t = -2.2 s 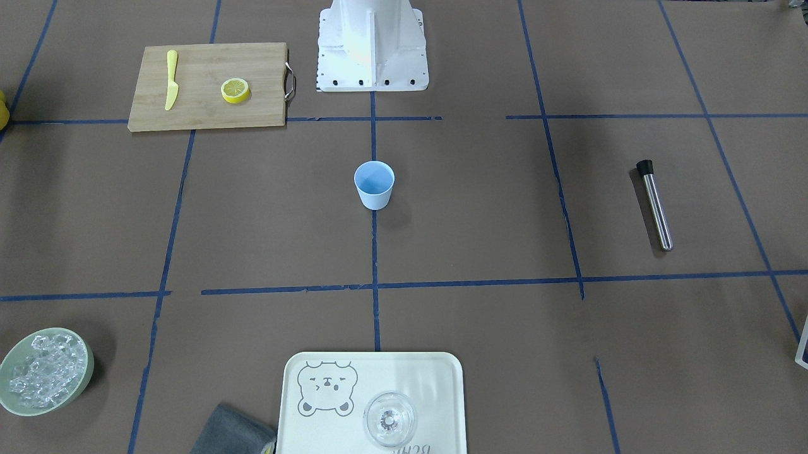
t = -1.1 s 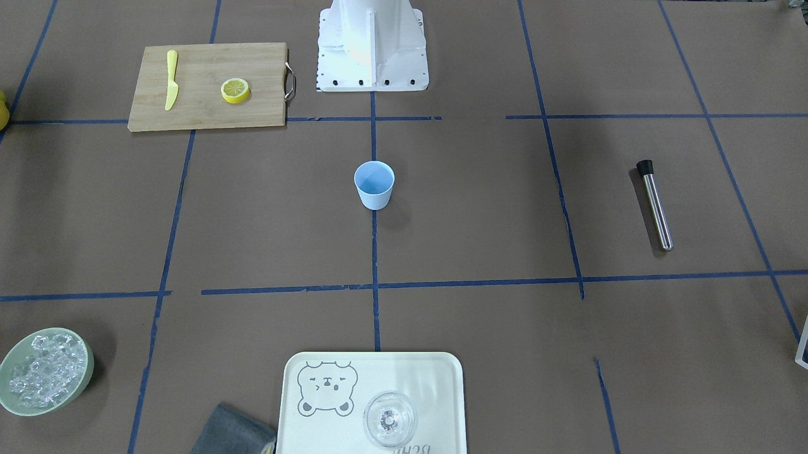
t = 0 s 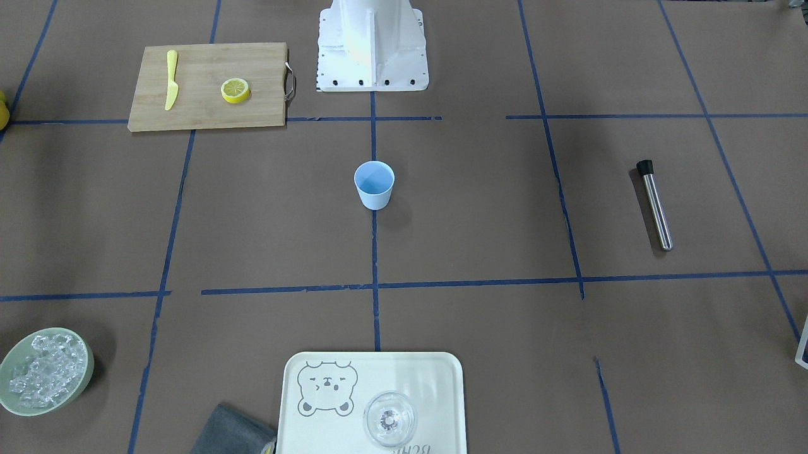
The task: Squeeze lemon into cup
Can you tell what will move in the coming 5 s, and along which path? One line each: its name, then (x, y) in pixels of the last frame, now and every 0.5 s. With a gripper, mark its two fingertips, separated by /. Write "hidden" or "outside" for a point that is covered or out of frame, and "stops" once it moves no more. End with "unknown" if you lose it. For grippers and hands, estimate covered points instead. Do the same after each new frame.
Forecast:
robot's right gripper: outside (49, 174)/(0, 190) (147, 131)/(102, 142) (224, 104)/(182, 112) (250, 92)/(210, 97) (253, 90)/(214, 92) (253, 90)/(215, 91) (251, 93)/(214, 93) (247, 95)/(220, 95) stops

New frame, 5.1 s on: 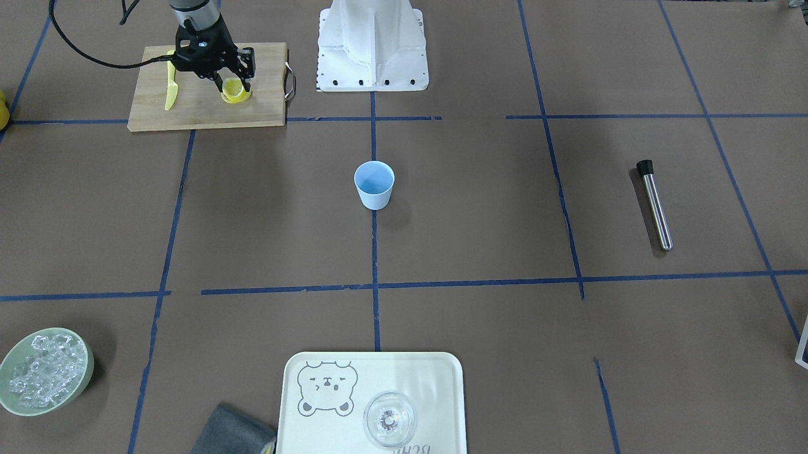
lemon slice: (234, 88) (233, 86) (230, 84) (227, 81) (224, 78) (245, 90) (273, 107) (301, 123) (338, 149) (360, 164) (367, 168)
robot's right gripper: (248, 90)/(223, 91) (244, 89)/(226, 89) (241, 85)/(223, 86) (238, 79)/(220, 79) (237, 78)/(218, 79) (244, 79)/(225, 80) (270, 91)/(249, 93) (309, 118)/(287, 119) (354, 154)/(331, 153) (381, 172)/(356, 170) (383, 177)/(356, 174)

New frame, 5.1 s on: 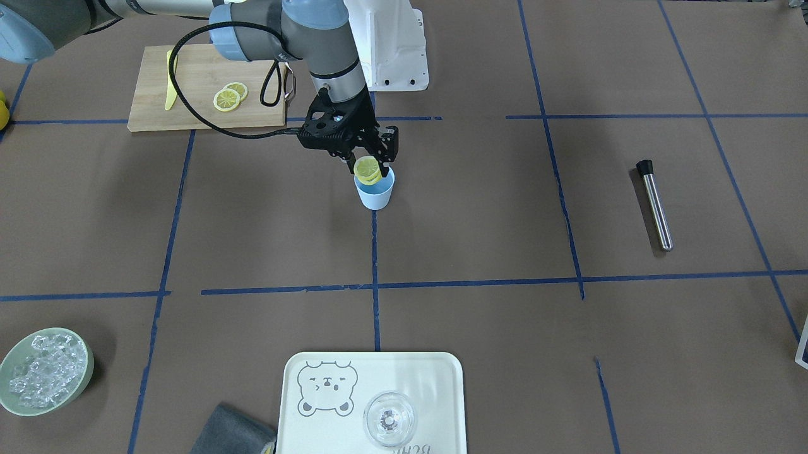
lemon slice: (367, 169) (372, 183) stops
steel muddler with black tip: (655, 204) (655, 204) (655, 204) (655, 204) (655, 204) (656, 204) (650, 203) (560, 185) (471, 168) (381, 150) (378, 161)
robot's left gripper: outside outside (790, 199)/(743, 181) (688, 225)/(651, 219) (682, 237)/(648, 235) (676, 238)/(655, 237) (659, 236)/(647, 234) (544, 209)/(532, 201) (425, 165)/(413, 152) (384, 149)/(369, 138) (383, 154)/(368, 144)
robot's right gripper: (383, 177)/(356, 174) (386, 177)/(351, 173) (342, 174)/(300, 170) (252, 185)/(207, 182) (235, 186)/(190, 183) (235, 184)/(190, 181) (236, 171)/(191, 170) (212, 153)/(166, 152) (191, 158)/(146, 155) (180, 162)/(136, 157) (178, 164)/(133, 159)

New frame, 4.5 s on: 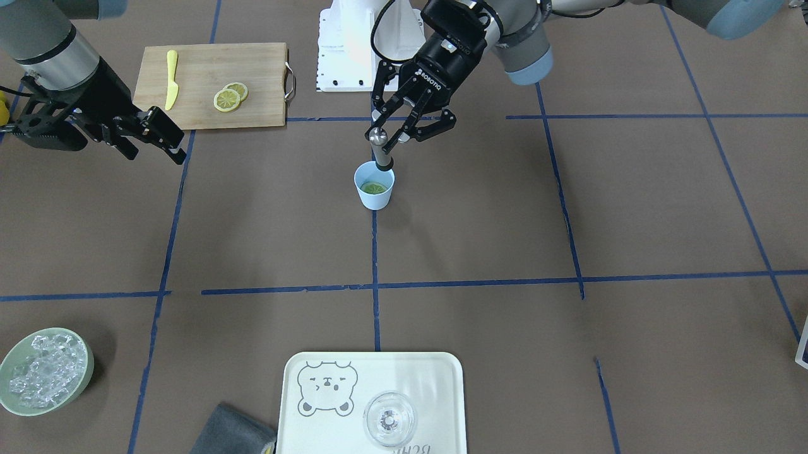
steel muddler with black tip: (381, 150) (378, 161) (373, 160) (368, 151) (364, 142) (384, 153) (429, 184) (507, 207) (599, 202) (622, 201) (637, 207)
robot's left gripper: (384, 149)/(369, 138) (383, 154)/(368, 144) (382, 167)/(368, 158) (381, 172)/(368, 165) (368, 148)/(354, 140) (363, 107)/(348, 97) (405, 151)/(389, 143) (515, 234)/(498, 226) (616, 231)/(602, 227) (658, 225)/(645, 225) (668, 238)/(654, 238)
robot's right gripper: (180, 162)/(136, 157) (178, 164)/(133, 159) (178, 166)/(133, 160) (178, 168)/(133, 162) (177, 169)/(133, 163) (176, 169)/(132, 163) (175, 171)/(131, 165) (175, 172)/(131, 165) (173, 176)/(129, 168) (170, 182)/(126, 174) (170, 183)/(127, 175)

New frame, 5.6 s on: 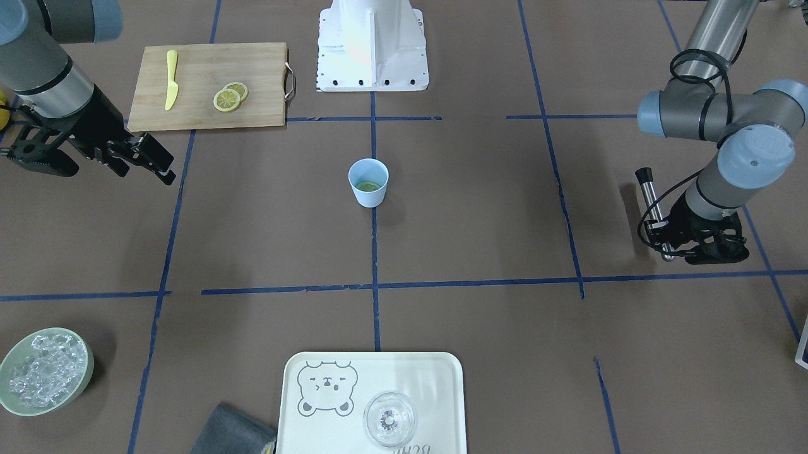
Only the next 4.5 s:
robot's left gripper: (668, 247)/(655, 247) (674, 246)/(655, 247) (704, 245)/(658, 245) (790, 230)/(742, 221) outside outside outside stops
robot's right gripper: (170, 182)/(128, 174) (170, 182)/(127, 174) (165, 184)/(122, 176) (89, 197)/(40, 192) outside outside outside stops

